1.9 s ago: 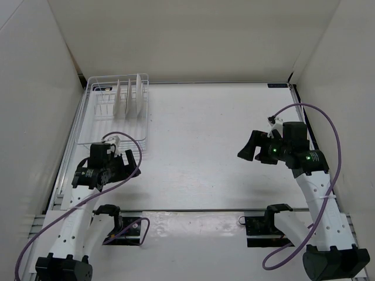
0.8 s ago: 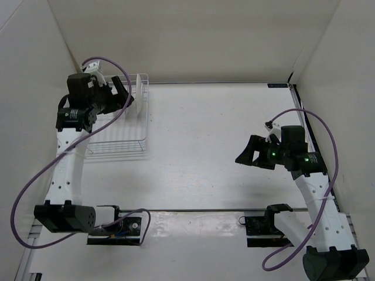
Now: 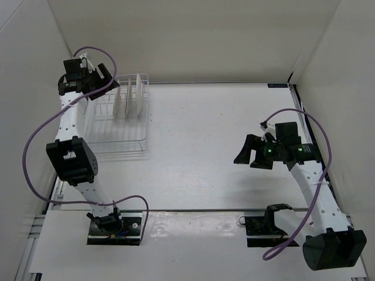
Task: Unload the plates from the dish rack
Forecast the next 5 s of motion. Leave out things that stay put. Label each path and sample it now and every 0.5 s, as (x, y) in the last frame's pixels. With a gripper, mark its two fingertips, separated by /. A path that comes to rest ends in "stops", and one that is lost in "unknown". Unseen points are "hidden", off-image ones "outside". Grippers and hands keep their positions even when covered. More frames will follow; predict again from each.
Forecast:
orange sunburst plate: (117, 98) (117, 98) (117, 98) (116, 96) (115, 84) (155, 75) (187, 140) (197, 161) stops
robot's left gripper: (105, 93)/(119, 85) (111, 97)/(125, 93) (112, 92)/(119, 92) (118, 92)/(118, 92) (109, 76)/(110, 76) (170, 93)/(171, 93) (198, 170)/(199, 171) (202, 169)/(204, 180) (195, 165)/(202, 184) (160, 124)/(179, 137) (120, 93)/(136, 92)
robot's right gripper: (235, 161)/(250, 165) (235, 161)/(250, 164) (234, 161)/(250, 164) (234, 162)/(250, 165) (234, 162)/(249, 165) (241, 163)/(258, 165) (252, 167)/(271, 170) (252, 169)/(273, 172) (253, 169)/(273, 171) (253, 169)/(273, 171) (250, 170)/(270, 171)

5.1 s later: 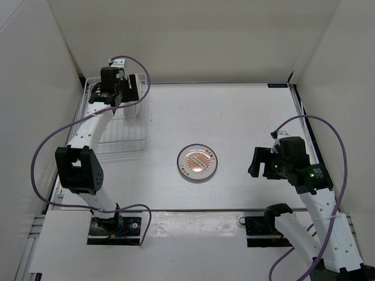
orange sunburst plate: (127, 97) (127, 97) (127, 97) (129, 96) (130, 96) (130, 96) (130, 96) (129, 94) (130, 82) (179, 146) (193, 163)
robot's left gripper: (121, 95)/(137, 94) (113, 88)/(128, 86) (115, 87)/(127, 85) (114, 96)/(129, 94) (111, 79)/(127, 77) (122, 88)/(135, 87) (132, 96)/(134, 96) (130, 94)/(131, 94) (144, 74)/(145, 74) (188, 156)/(188, 157) (194, 170)/(194, 171)
robot's right gripper: (249, 170)/(269, 171) (247, 169)/(267, 170) (247, 168)/(267, 169) (247, 167)/(267, 168) (247, 167)/(267, 168) (248, 167)/(268, 167) (248, 167)/(268, 167) (248, 167)/(267, 167) (249, 167)/(269, 167) (254, 168)/(275, 169) (256, 169)/(277, 170)

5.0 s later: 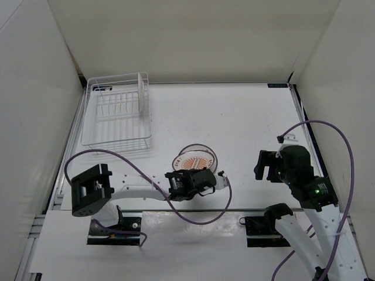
robot's left gripper: (194, 170)/(194, 171) (197, 172)/(198, 174) (200, 160)/(204, 178) (174, 129)/(188, 145) (180, 157)/(192, 171) (170, 169)/(180, 177) (170, 167)/(176, 170) (151, 152)/(165, 153) (122, 123)/(141, 118) (119, 88)/(136, 85) (129, 86)/(137, 85)

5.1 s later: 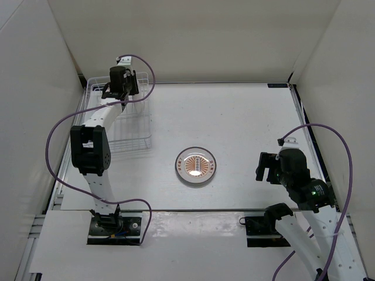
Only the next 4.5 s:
white plate with dark rim: (138, 93) (133, 94) (113, 77) (140, 115) (137, 173) (140, 174) (144, 176) (144, 178) stops
white wire dish rack: (117, 113) (110, 114) (105, 116) stops
robot's left gripper: (131, 86)/(136, 86) (133, 89)/(136, 89) (118, 67)/(119, 67) (147, 111)/(148, 112) (146, 171)/(147, 171) (157, 171)/(158, 172) (157, 180)/(157, 181) (158, 186)/(159, 187) (162, 179)/(176, 192) (142, 149)/(162, 160)
robot's right gripper: (257, 170)/(279, 172) (257, 170)/(278, 172) (257, 170)/(278, 172) (258, 170)/(280, 172) (258, 170)/(280, 172) (258, 170)/(279, 173) (259, 170)/(280, 172) (259, 170)/(280, 172) (258, 170)/(280, 172) (254, 164)/(275, 165)

